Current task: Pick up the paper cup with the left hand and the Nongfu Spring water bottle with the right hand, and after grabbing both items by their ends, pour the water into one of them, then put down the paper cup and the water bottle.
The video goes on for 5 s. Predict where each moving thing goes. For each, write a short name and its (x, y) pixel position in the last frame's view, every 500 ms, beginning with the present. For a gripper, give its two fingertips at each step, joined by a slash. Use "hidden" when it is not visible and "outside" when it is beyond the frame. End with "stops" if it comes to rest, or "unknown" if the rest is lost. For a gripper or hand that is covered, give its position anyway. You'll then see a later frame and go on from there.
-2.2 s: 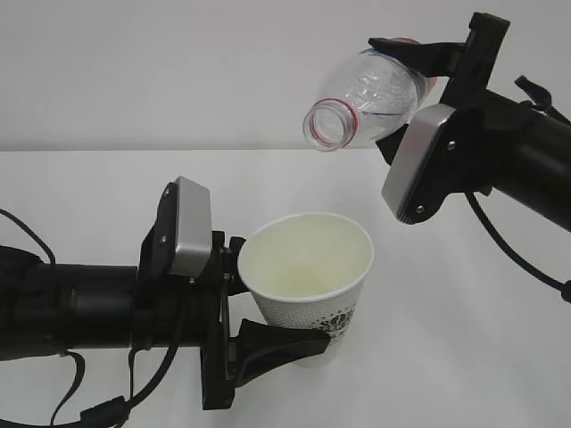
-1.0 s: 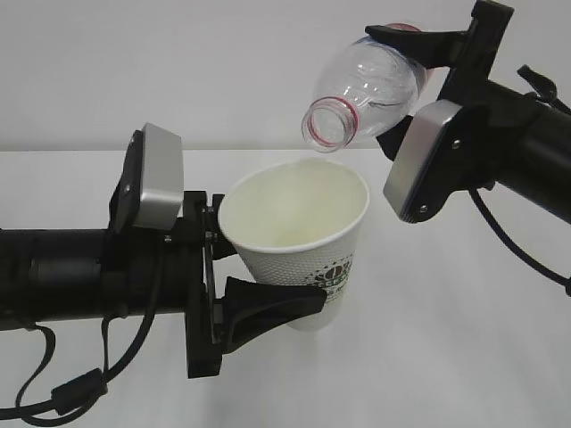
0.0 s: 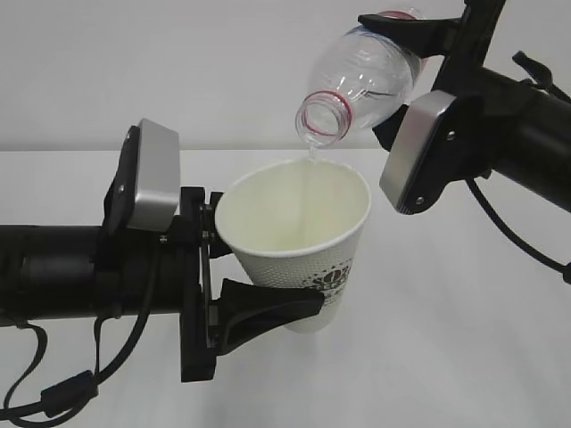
white paper cup: (295, 240) (295, 241) (295, 244) (296, 254) (296, 256) stops
robot's left gripper: (301, 239)/(317, 294) (301, 240)/(317, 296) (302, 241)/(317, 296) (301, 253)/(315, 308) (298, 258)/(313, 312) (296, 256)/(310, 310) stops

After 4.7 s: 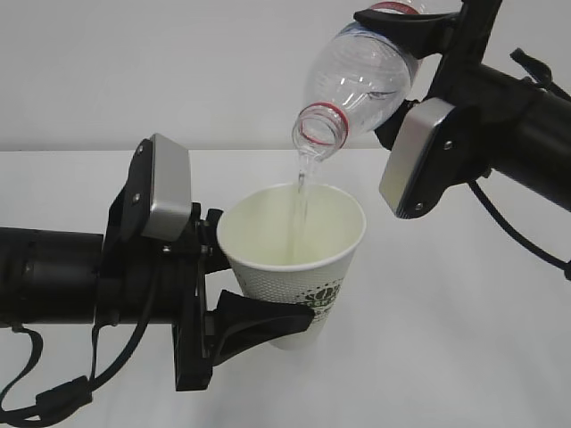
clear plastic water bottle with red label: (363, 73) (364, 71) (365, 65) (366, 62) (367, 59) (368, 56) stops
robot's right gripper: (348, 78)/(364, 21) (348, 76)/(365, 19) (349, 69)/(367, 11) (349, 68)/(368, 10) (355, 63)/(375, 5) (355, 61)/(375, 3) stops

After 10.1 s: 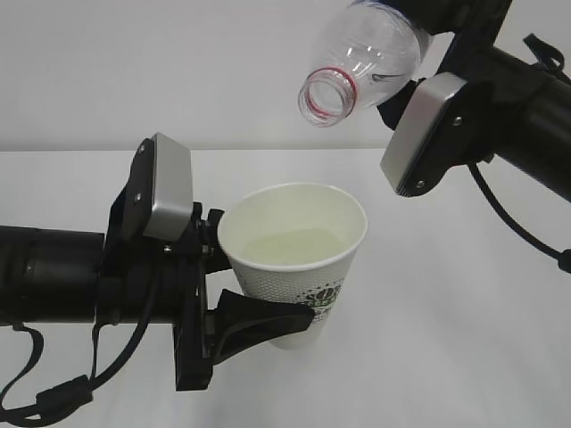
white paper cup: (293, 259) (293, 260) (290, 262) (289, 257) (290, 246) (291, 241) stops
clear plastic water bottle with red label: (370, 51) (377, 41) (398, 23) (416, 13) (427, 11) (441, 14) (444, 23) (451, 41) (464, 58) (481, 74) (513, 116)
robot's left gripper: (293, 260)/(307, 312) (293, 260)/(307, 311) (286, 263)/(301, 313) (286, 262)/(301, 313) (292, 246)/(309, 295) stops
robot's right gripper: (355, 55)/outside (360, 50)/outside (372, 39)/outside (382, 30)/outside (389, 32)/outside (404, 25)/outside (399, 47)/(444, 20) (412, 65)/(456, 46) (423, 74)/(467, 60) (436, 86)/(481, 75) (466, 144)/(513, 134)

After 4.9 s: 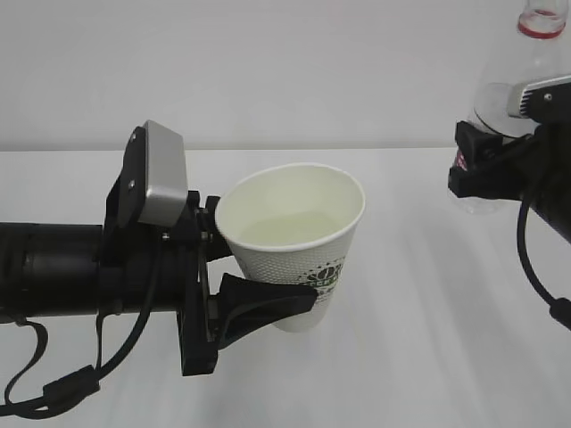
white paper cup: (291, 241) (291, 241) (291, 241) (290, 242) (290, 243) (286, 229) (276, 203) (243, 167) (192, 143) (142, 119) (111, 126)
clear plastic water bottle with red label: (509, 114) (534, 123) (540, 125) (547, 128) (553, 130) (549, 130) (547, 131) (545, 134) (542, 137) (539, 141) (535, 148)
robot's left gripper: (293, 244)/(310, 293) (293, 244)/(310, 293) (292, 245)/(308, 294) (291, 245)/(308, 294) (291, 245)/(308, 294) (290, 240)/(308, 287) (279, 210)/(302, 250) (250, 176)/(278, 207) (207, 150)/(236, 173) (147, 131)/(179, 145) (94, 127)/(128, 134)
robot's right gripper: (462, 136)/(508, 125) (491, 140)/(540, 130) outside (558, 126)/outside (517, 140)/(563, 135) (513, 141)/(558, 136) (513, 141)/(558, 135) (511, 144)/(556, 138) (510, 145)/(555, 139) (507, 153)/(551, 147) (495, 176)/(538, 170)

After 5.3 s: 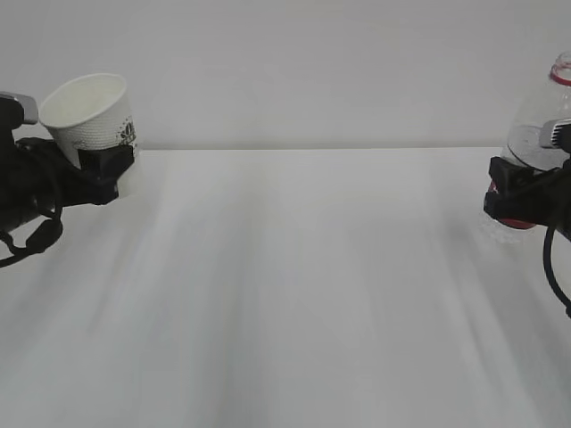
white paper cup: (95, 133) (64, 133) (59, 142) (15, 146) (29, 170) (40, 193) stops
robot's left gripper: (98, 146)/(131, 152) (66, 150)/(101, 152) (56, 159)/(92, 160) (12, 157)/(49, 156) (28, 183)/(64, 183) (39, 208)/(73, 207) (41, 211)/(75, 209) (35, 230)/(85, 226) (10, 232)/(64, 229) outside/(30, 220) outside/(9, 176)

